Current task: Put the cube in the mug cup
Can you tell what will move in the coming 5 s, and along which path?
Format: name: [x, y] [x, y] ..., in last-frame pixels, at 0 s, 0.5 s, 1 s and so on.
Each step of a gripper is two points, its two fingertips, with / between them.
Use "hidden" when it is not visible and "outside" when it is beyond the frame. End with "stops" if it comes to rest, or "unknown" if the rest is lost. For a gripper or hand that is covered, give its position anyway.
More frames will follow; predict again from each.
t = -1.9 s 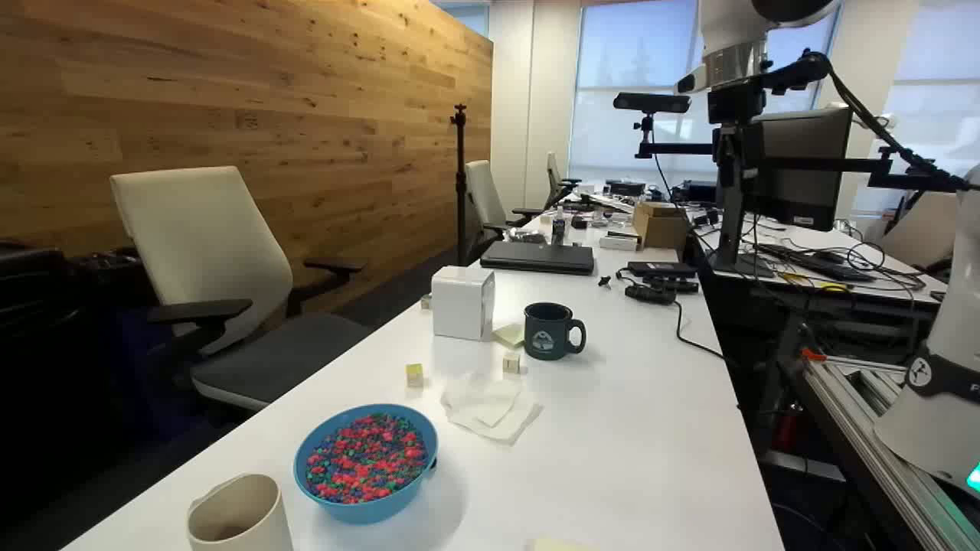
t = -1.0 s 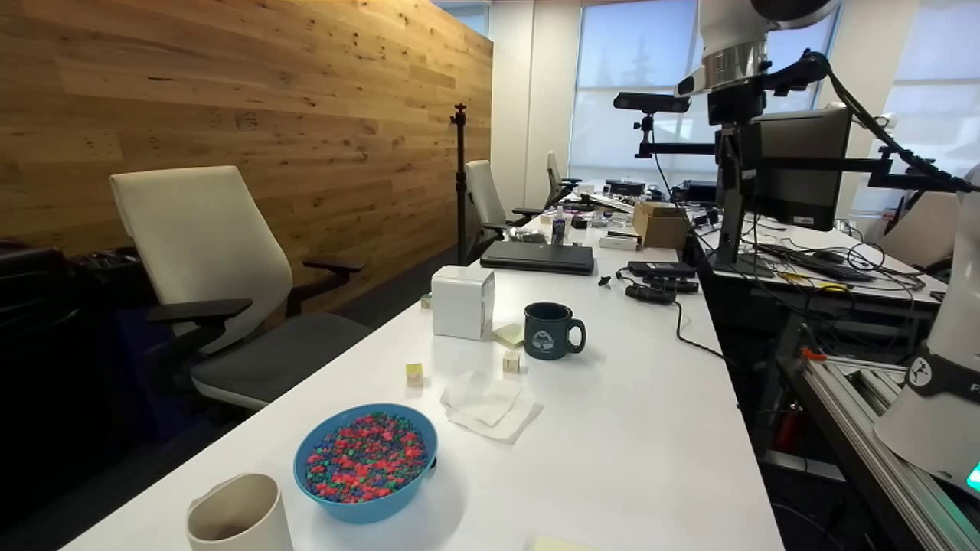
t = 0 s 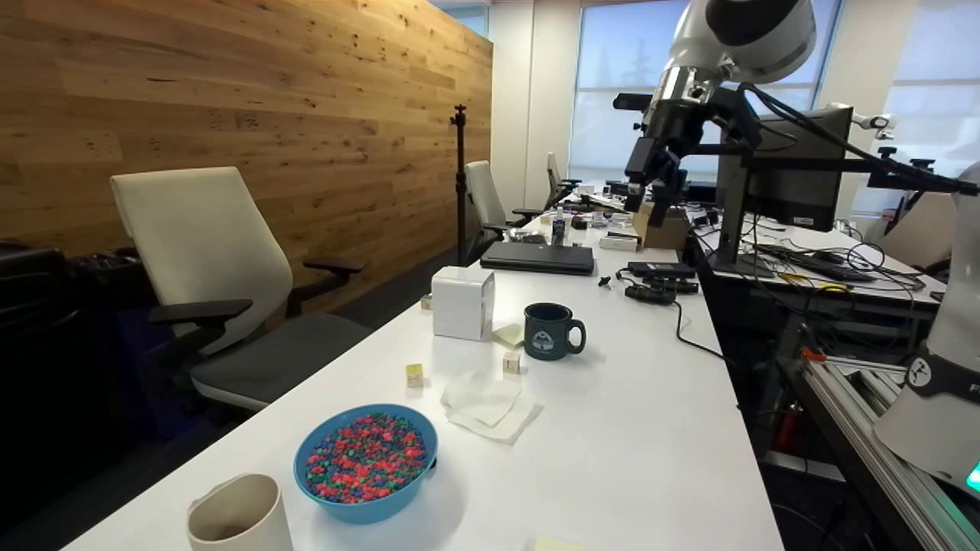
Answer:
gripper: [651, 227]/[629, 213] [600, 227]/[574, 214] [604, 238]/[580, 236] [608, 238]/[584, 239] [626, 267]/[609, 273] [615, 304]/[609, 320] [583, 315]/[572, 333] [558, 311]/[544, 327] [551, 314]/[533, 329] [538, 313]/[512, 324] [530, 322]/[496, 326]

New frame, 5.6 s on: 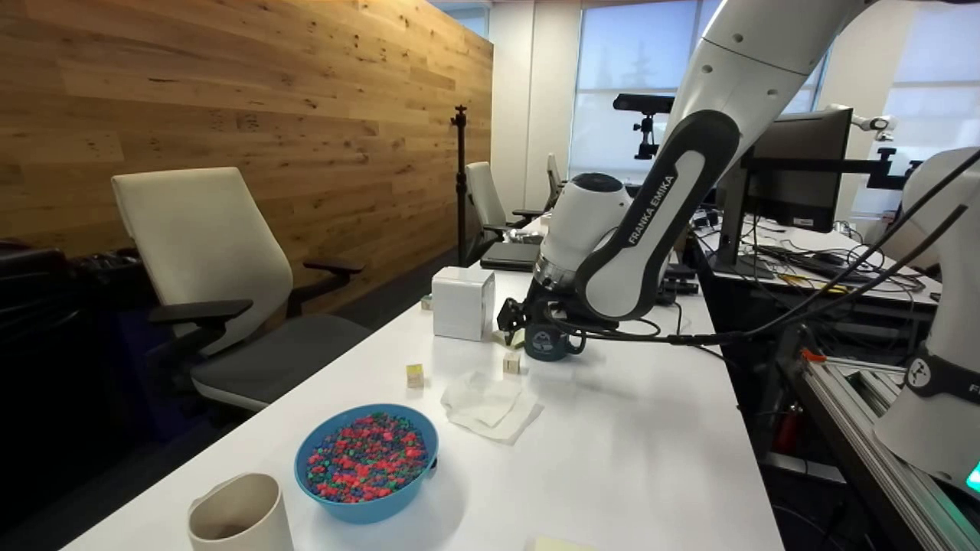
small wooden letter cube: [511, 363] [511, 363] [511, 363] [511, 363] [511, 363] [511, 363] [511, 363] [510, 360] [504, 353] [502, 333] [511, 295]
gripper: [550, 341]/[508, 341] [544, 349]/[500, 342] [527, 350]/[484, 338] [530, 353]/[489, 342] [528, 362]/[486, 351] [528, 362]/[486, 351] [529, 366]/[490, 356] [516, 366]/[499, 361] [513, 364]/[498, 360] [505, 340]/[489, 336] [514, 298]/[498, 293]

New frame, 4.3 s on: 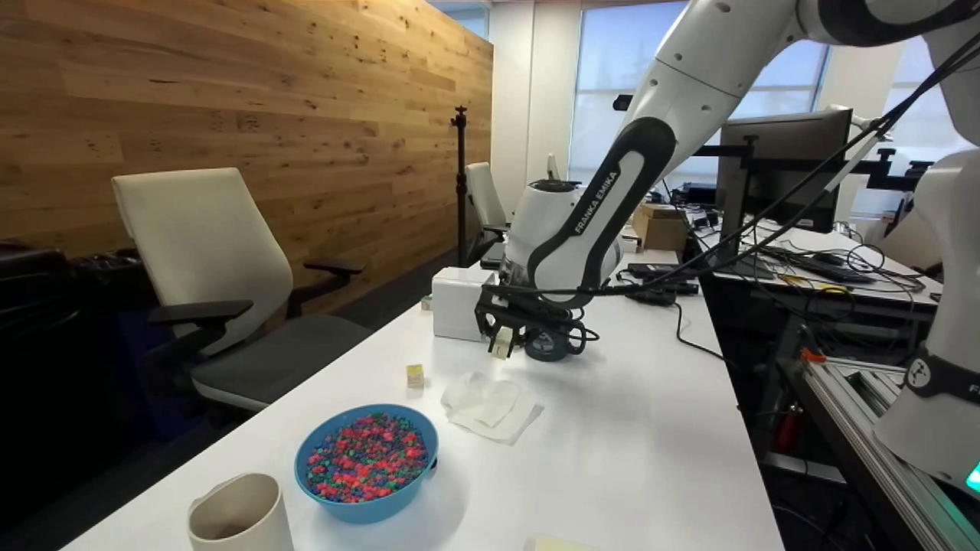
small wooden letter cube: [501, 347] [505, 305] [524, 274] [533, 287] [543, 299] [550, 308] hidden hidden hidden hidden hidden
gripper: [507, 354]/[492, 349] [509, 311]/[493, 306] [528, 280]/[513, 275] [546, 298]/[530, 294] [552, 305]/[537, 302] [558, 305]/[543, 301] [564, 306]/[536, 298] [565, 304]/[525, 294] [548, 306]/[505, 302] [539, 322]/[498, 327] [538, 321]/[501, 330]

